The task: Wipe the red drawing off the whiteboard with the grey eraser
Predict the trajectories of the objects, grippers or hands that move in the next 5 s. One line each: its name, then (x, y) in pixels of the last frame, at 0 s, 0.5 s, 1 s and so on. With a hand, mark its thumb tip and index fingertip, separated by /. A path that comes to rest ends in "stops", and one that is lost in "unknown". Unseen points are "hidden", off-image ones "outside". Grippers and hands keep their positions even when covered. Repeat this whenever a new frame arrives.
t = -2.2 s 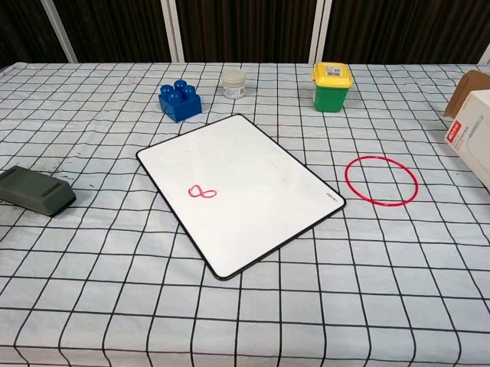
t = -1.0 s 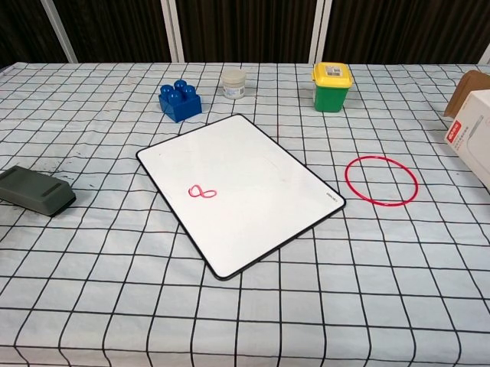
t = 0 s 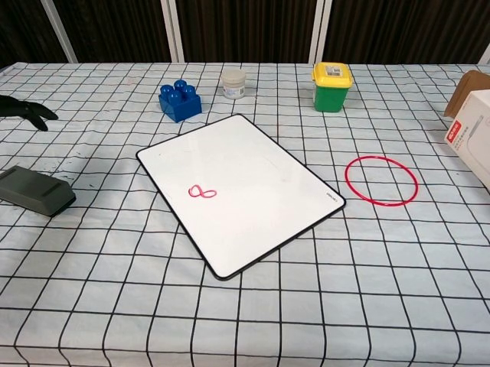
grey eraser: (34, 190) (34, 190) (34, 190) (34, 190) (34, 190) (44, 172) (61, 141) (130, 122) (177, 155) (197, 167) (205, 177)
five-fingered robot hand: (0, 188)/(46, 130) (11, 200)/(61, 154) (17, 200)/(54, 166) (17, 200)/(43, 172) (18, 202)/(39, 176) (29, 183)/(50, 158) (49, 150)/(67, 126) (118, 131)/(136, 106) (163, 163)/(179, 139) (183, 176)/(197, 151) (192, 185)/(205, 161)

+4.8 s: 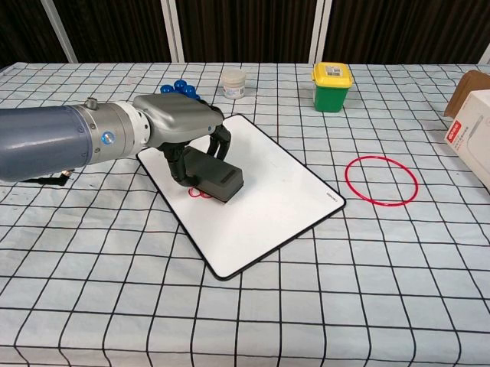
grey eraser: (211, 174) (197, 182) (196, 183) (212, 170) (206, 135) (126, 90) (18, 121) (25, 152) (32, 168) stops
five-fingered robot hand: (197, 182)/(210, 158) (184, 191)/(198, 165) (183, 192)/(197, 167) (199, 178)/(211, 154) (193, 143)/(205, 118) (115, 98)/(131, 73) (3, 130)/(18, 104) (12, 161)/(27, 137) (19, 181)/(39, 153) (11, 180)/(52, 123) outside

